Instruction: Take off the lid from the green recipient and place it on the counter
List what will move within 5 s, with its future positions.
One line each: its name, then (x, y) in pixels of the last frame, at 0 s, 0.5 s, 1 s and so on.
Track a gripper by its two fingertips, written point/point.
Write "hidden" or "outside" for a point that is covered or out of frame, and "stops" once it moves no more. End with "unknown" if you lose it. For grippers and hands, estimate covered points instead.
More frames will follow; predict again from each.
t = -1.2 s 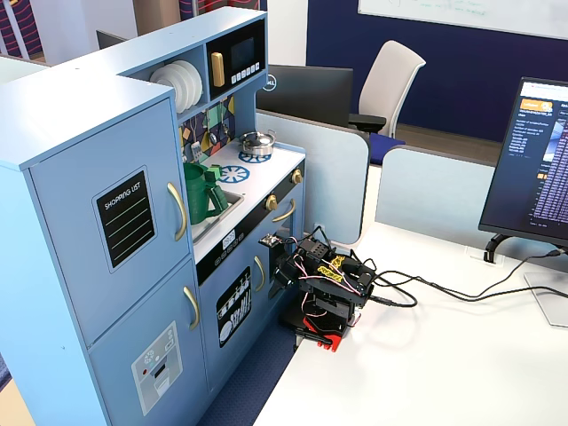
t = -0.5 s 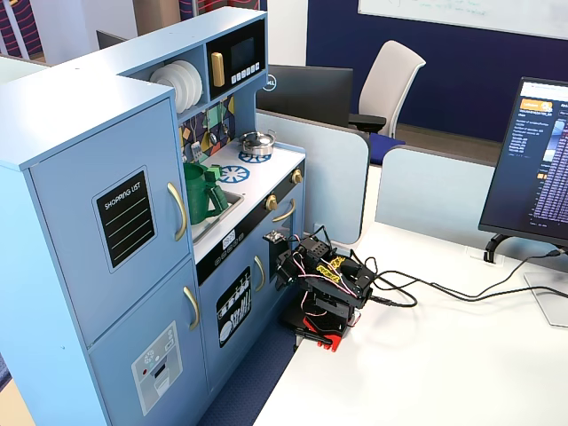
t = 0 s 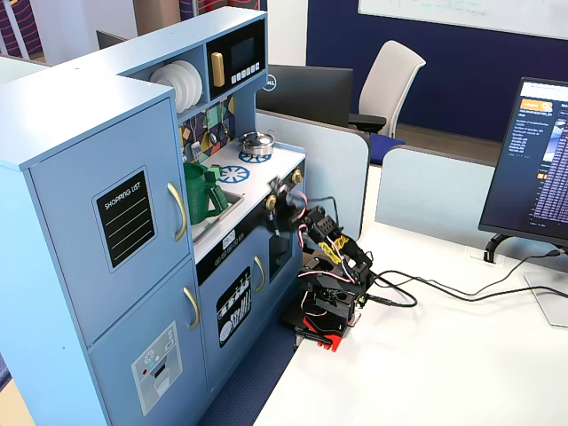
green lid with block handle: (194, 172) (194, 172) (194, 172) (194, 172) (194, 172) (194, 172) (193, 171) (198, 159) (214, 143) (248, 146) (246, 163)
black robot gripper: (274, 241)/(279, 240) (244, 215)/(257, 202) (214, 188)/(235, 165) (204, 188)/(225, 166) (197, 186)/(217, 165) (196, 181)/(213, 165) (199, 175)/(212, 164) (208, 161)/(219, 154) (225, 146)/(237, 141) (256, 149)/(268, 146) (254, 164)/(267, 162)

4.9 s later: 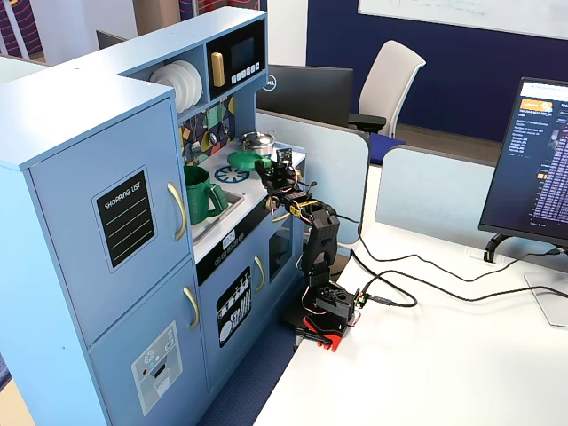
green lid with block handle: (248, 162) (240, 170) (240, 175) stops
black robot gripper: (256, 162)/(269, 161) (248, 170)/(262, 167) (248, 173)/(261, 171) (237, 179)/(262, 171) (235, 182)/(263, 171) (239, 188)/(265, 177) (248, 198)/(266, 192) (249, 221)/(257, 219) (258, 257)/(262, 255) (267, 280)/(270, 279) (272, 292)/(275, 291)

